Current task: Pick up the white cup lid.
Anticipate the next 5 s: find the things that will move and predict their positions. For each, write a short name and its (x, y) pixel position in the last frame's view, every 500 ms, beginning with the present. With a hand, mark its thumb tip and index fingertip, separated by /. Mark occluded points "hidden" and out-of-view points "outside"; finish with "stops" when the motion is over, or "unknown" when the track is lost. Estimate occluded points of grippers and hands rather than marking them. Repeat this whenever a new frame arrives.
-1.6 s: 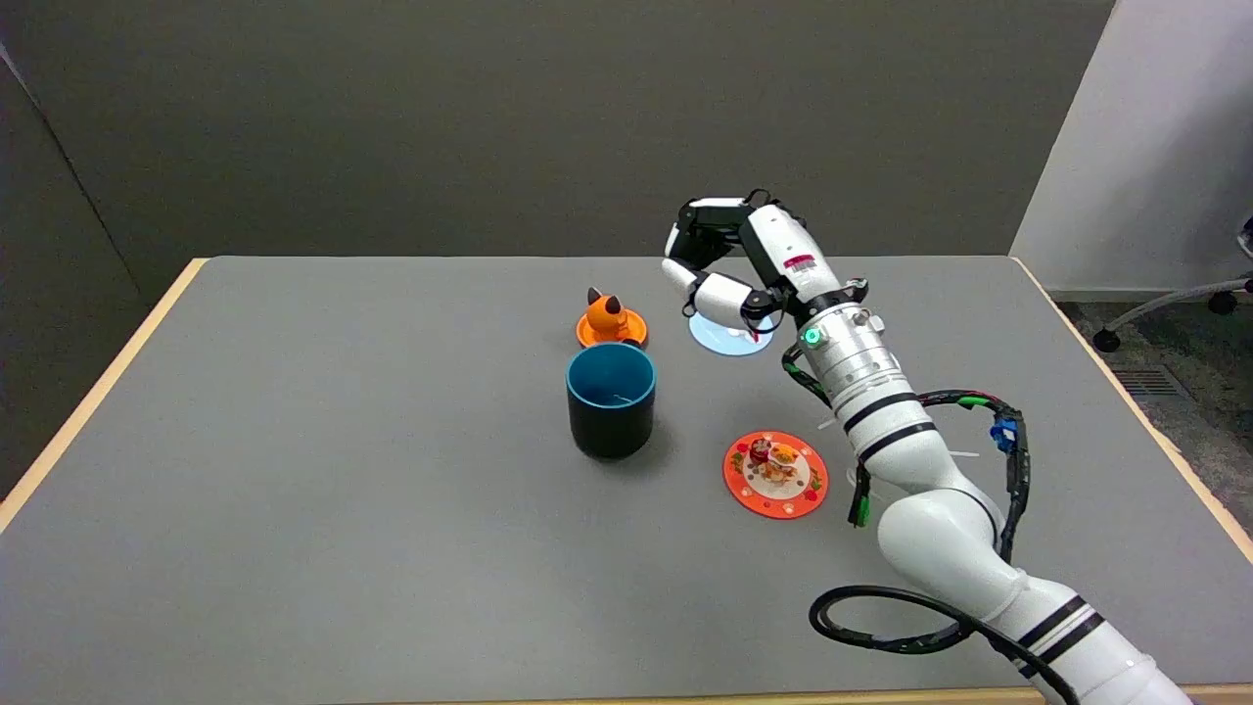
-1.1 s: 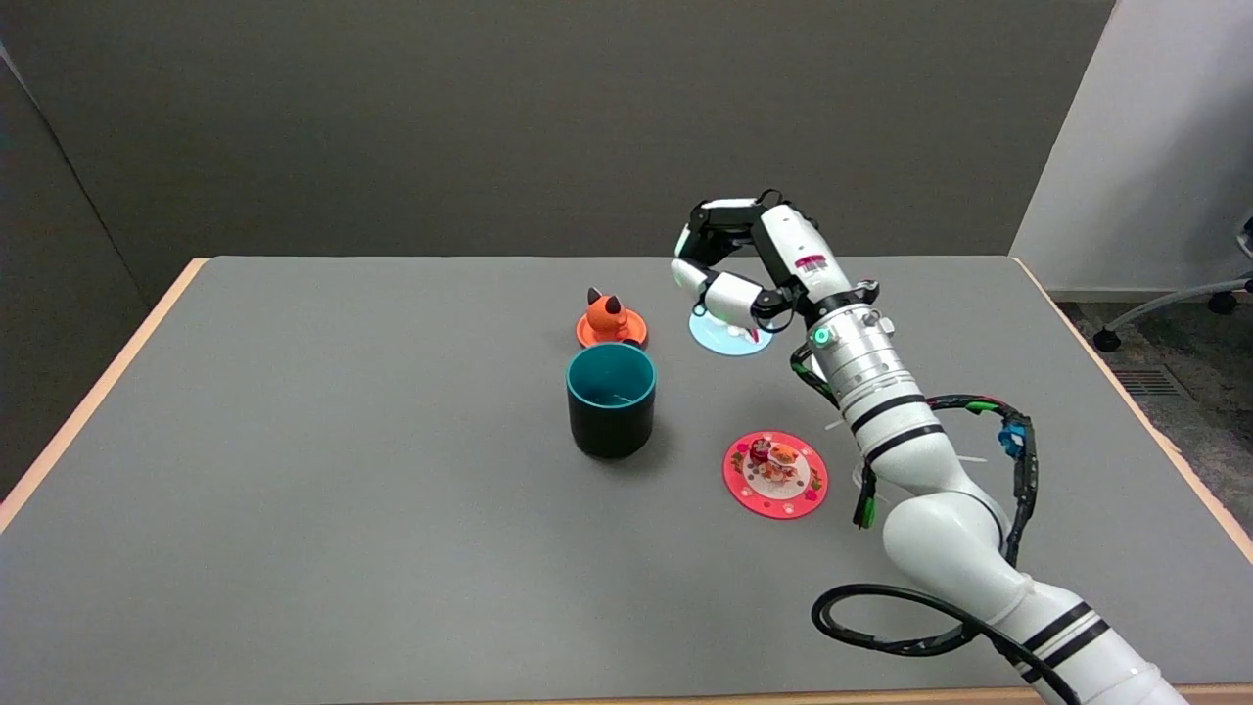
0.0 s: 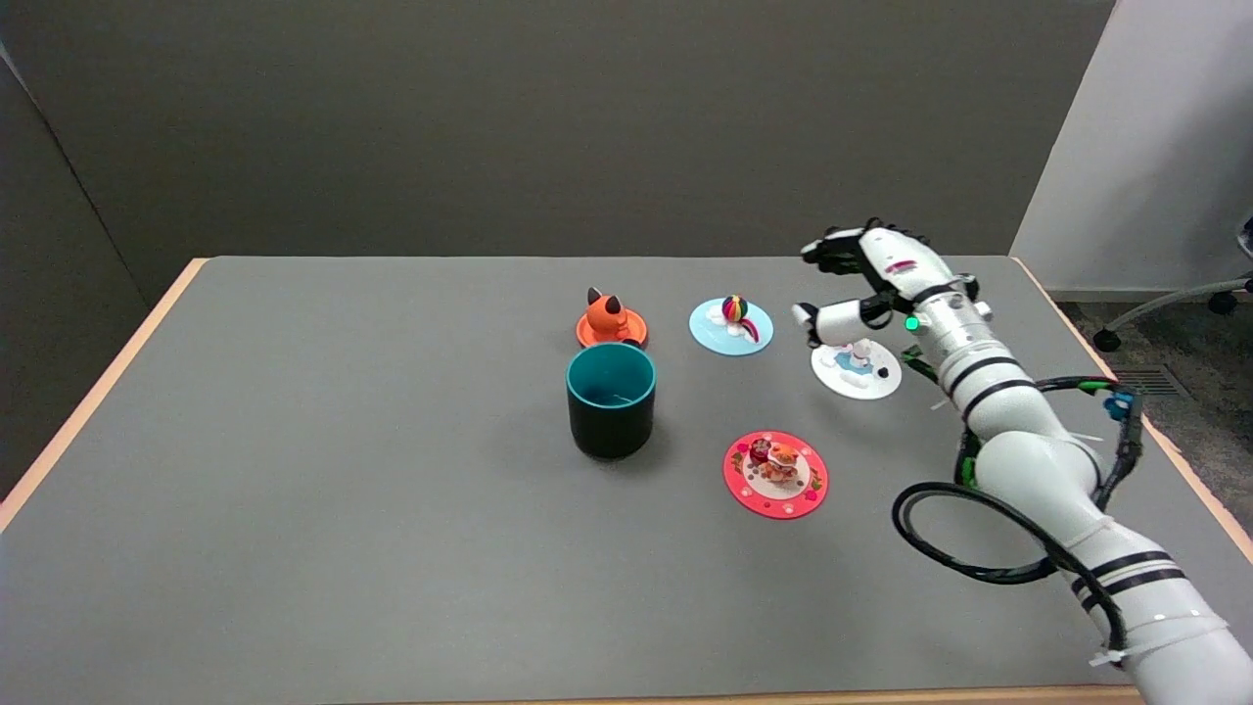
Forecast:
white cup lid: (856, 366) (856, 366) (856, 366) (856, 366) (856, 366) (856, 366) (856, 365) (858, 356) (850, 348) (838, 342) (832, 354)
five-fingered robot hand: (795, 309)/(803, 255) (810, 328)/(815, 277) (824, 346)/(828, 299) (837, 360)/(840, 319) (843, 358)/(849, 327) (855, 358)/(854, 337) (861, 361)/(860, 344) (858, 354)/(871, 339) (854, 345)/(867, 330) (845, 331)/(851, 318) (827, 318)/(818, 300)

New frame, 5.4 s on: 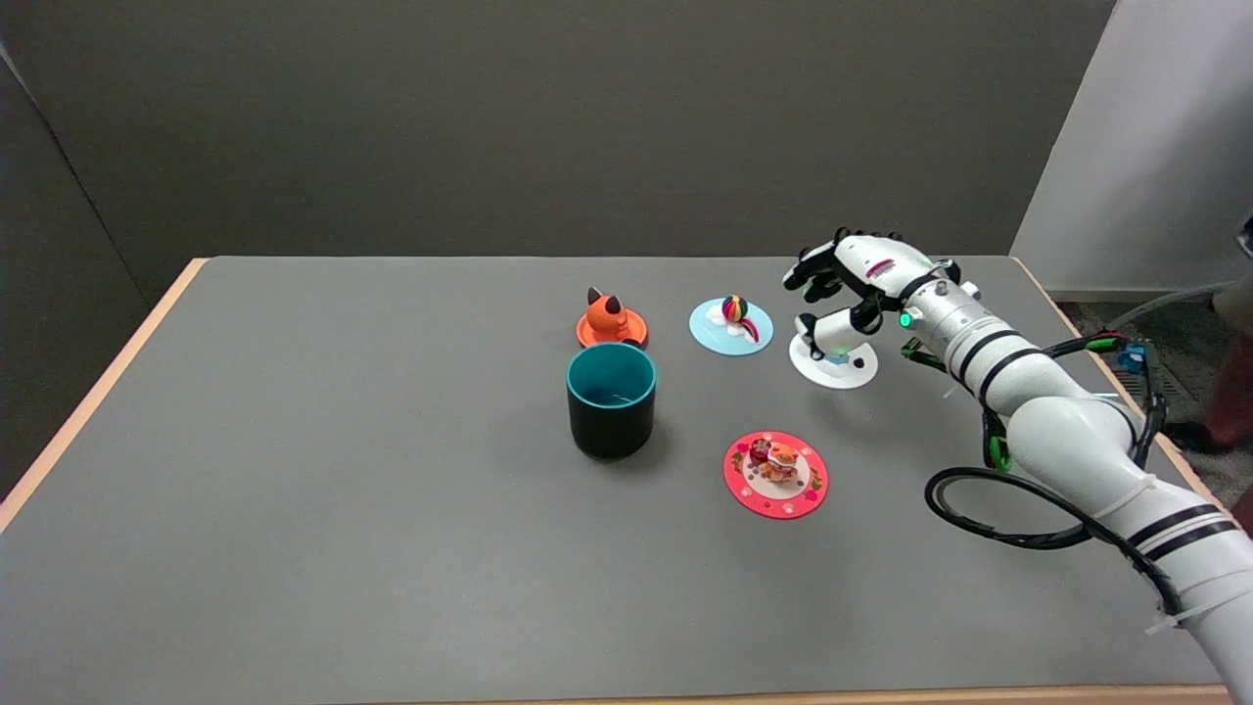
five-fingered robot hand: (797, 319)/(785, 284) (789, 343)/(787, 298) (804, 350)/(809, 307) (816, 348)/(822, 312) (821, 346)/(826, 317) (826, 343)/(829, 320) (831, 348)/(831, 330) (834, 351)/(838, 333) (838, 346)/(847, 330) (838, 339)/(846, 327) (832, 340)/(837, 321)

